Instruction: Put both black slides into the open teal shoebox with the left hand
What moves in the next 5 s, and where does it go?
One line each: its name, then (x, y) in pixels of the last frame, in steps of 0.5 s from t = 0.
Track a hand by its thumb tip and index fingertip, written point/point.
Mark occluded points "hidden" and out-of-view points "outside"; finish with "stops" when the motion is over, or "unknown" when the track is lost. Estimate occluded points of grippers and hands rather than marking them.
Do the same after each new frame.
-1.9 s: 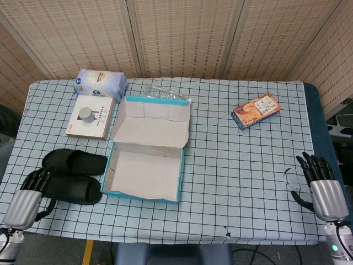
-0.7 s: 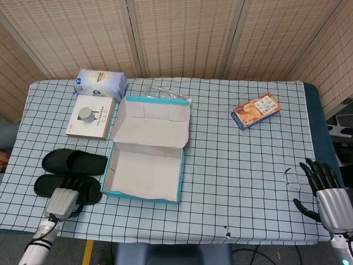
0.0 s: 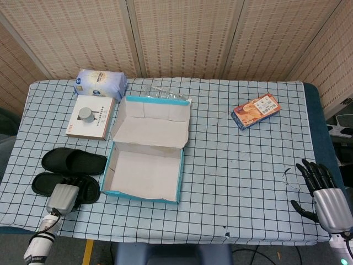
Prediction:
black slide sandal: (66, 188) (59, 185) (54, 188) (60, 183) (62, 178) (87, 172) (120, 163) (137, 151) (133, 152) (130, 161) (131, 166)
black slide sandal: (74, 161) (74, 160) (74, 160) (74, 160) (74, 160) (74, 160) (74, 160) (74, 160) (72, 160) (68, 159) (67, 158)
open teal shoebox: (147, 150) (147, 150) (147, 150) (147, 150) (147, 150) (147, 150) (147, 150) (147, 150) (142, 150) (137, 150) (136, 150)
left robot hand: (79, 202)/(85, 179) (70, 199)/(76, 176) (62, 199)/(64, 176) (64, 194)/(70, 175) (65, 190)/(71, 172) (93, 185)/(99, 167) (128, 178)/(134, 162) (148, 167)/(154, 152) (149, 167)/(154, 152) (149, 179)/(153, 164) (148, 185)/(155, 170)
right robot hand: (291, 200)/(296, 164) (288, 202)/(293, 165) (287, 202)/(290, 166) (286, 203)/(288, 166) (285, 204)/(287, 167) (286, 204)/(287, 168) (286, 205)/(288, 168) (288, 205)/(290, 167) (288, 205)/(292, 167) (289, 206)/(291, 168) (286, 207)/(288, 169)

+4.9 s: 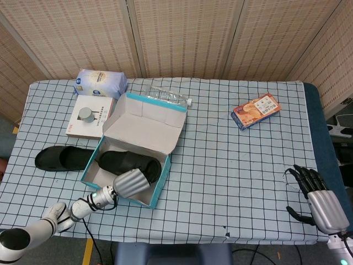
black slide sandal: (131, 166) (132, 164) (133, 163) (134, 164) (131, 166) (130, 168) (130, 168) (130, 168) (130, 168) (136, 169) (147, 170)
open teal shoebox: (136, 150) (136, 149) (136, 148) (137, 148) (135, 149) (133, 150) (133, 150) (133, 150) (133, 150) (138, 151) (146, 152)
left robot hand: (148, 185)/(155, 171) (150, 184)/(156, 169) (153, 182)/(160, 167) (151, 179)/(165, 160) (135, 181)/(147, 161) (136, 182)/(152, 160) (108, 177)/(120, 153) (64, 170)/(70, 143) (62, 174)/(66, 147) (86, 179)/(92, 153) (99, 175)/(105, 150)
right robot hand: (287, 207)/(288, 169) (285, 208)/(286, 170) (283, 209)/(284, 171) (283, 209)/(283, 171) (283, 209)/(283, 171) (281, 210)/(281, 172) (280, 213)/(279, 175) (279, 217)/(279, 178) (278, 219)/(277, 180) (277, 220)/(276, 181) (276, 220)/(274, 181)

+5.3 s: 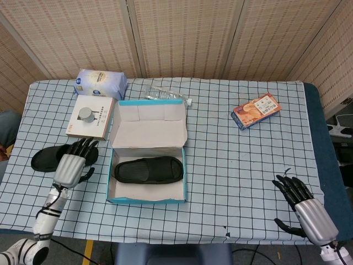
black slide sandal: (64, 157) (64, 157) (64, 157) (64, 157) (64, 157) (64, 157) (66, 157) (64, 156) (58, 148) (61, 135) (101, 157)
left robot hand: (93, 168)/(98, 141) (69, 169)/(71, 140) (62, 171)/(65, 141) (57, 172)/(60, 142) (55, 174)/(57, 146) (57, 172)/(60, 145) (60, 171)/(63, 144) (56, 169)/(60, 144) (52, 163)/(54, 138) (56, 152)/(56, 127) (92, 172)/(98, 149)
right robot hand: (275, 219)/(272, 181) (269, 217)/(269, 177) (260, 219)/(254, 179) (257, 222)/(249, 182) (254, 221)/(247, 182) (253, 221)/(245, 182) (253, 221)/(245, 182) (252, 222)/(244, 182) stops

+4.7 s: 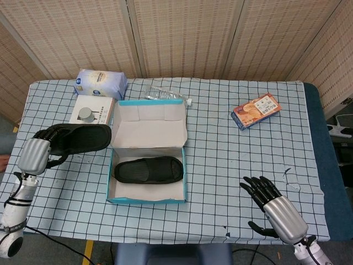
black slide sandal: (72, 139) (115, 166) (142, 178) (137, 173) (141, 180) (145, 187) (147, 188) (147, 184) stops
open teal shoebox: (148, 152) (148, 152) (148, 152) (148, 152) (148, 152) (148, 153) (148, 155) (148, 153) (155, 153) (158, 153) (158, 152)
left robot hand: (66, 156)/(68, 130) (106, 180)/(113, 158) (133, 192)/(142, 172) (131, 189)/(137, 169) (135, 195)/(142, 176) (139, 202)/(147, 183) (140, 202)/(146, 182) (139, 199)/(146, 178) (137, 196)/(149, 170) (136, 194)/(152, 164) (143, 191)/(160, 161)
right robot hand: (248, 222)/(240, 183) (252, 223)/(244, 184) (255, 223)/(246, 185) (260, 223)/(252, 183) stops

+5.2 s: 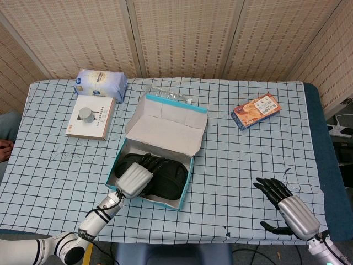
black slide sandal: (154, 171) (153, 172) (153, 172) (148, 175) (140, 179) (134, 184) (137, 188) (133, 192) (132, 194) (132, 195) (129, 197)
black slide sandal: (148, 182) (145, 184) (145, 183) (141, 186) (134, 192) (130, 201) (131, 206) (128, 211) (126, 214) (125, 213) (120, 212)
open teal shoebox: (158, 152) (156, 153) (156, 153) (150, 155) (140, 160) (133, 165) (137, 170) (133, 174) (132, 176) (132, 177) (129, 177)
left robot hand: (151, 189)/(167, 161) (152, 189)/(167, 165) (153, 189)/(165, 168) (150, 193)/(160, 172) (142, 200)/(151, 178) (137, 208)/(146, 186) (137, 214)/(146, 193) (134, 219)/(144, 198) (135, 221)/(144, 201) (136, 219)/(149, 196) (131, 214)/(145, 188)

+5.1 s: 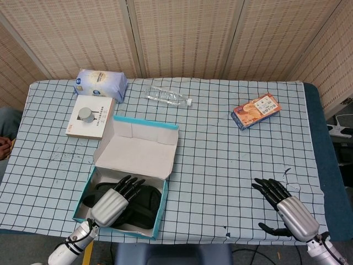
black slide sandal: (129, 197) (126, 195) (126, 195) (126, 195) (126, 195) (124, 197) (119, 204) (117, 208) (116, 212) stops
black slide sandal: (119, 211) (117, 211) (117, 211) (117, 211) (117, 211) (115, 215) (109, 224) (107, 227) (107, 230) stops
open teal shoebox: (129, 177) (127, 177) (127, 177) (127, 177) (127, 177) (125, 179) (120, 186) (118, 190) (115, 194) stops
left robot hand: (130, 213)/(143, 187) (130, 216)/(143, 190) (121, 217)/(138, 189) (105, 220)/(123, 190) (101, 223)/(116, 197) (98, 223)/(112, 200) (92, 225)/(106, 206) (92, 227)/(105, 208) (92, 226)/(105, 206) (92, 220)/(108, 192) (51, 198)/(52, 170)
right robot hand: (259, 224)/(252, 184) (258, 223)/(251, 184) (260, 223)/(252, 184) (260, 223)/(253, 183) (261, 224)/(253, 184) (260, 224)/(252, 184) (260, 225)/(252, 185) (258, 226)/(250, 186) (257, 226)/(249, 185) (258, 225)/(251, 185) (272, 210)/(270, 173)

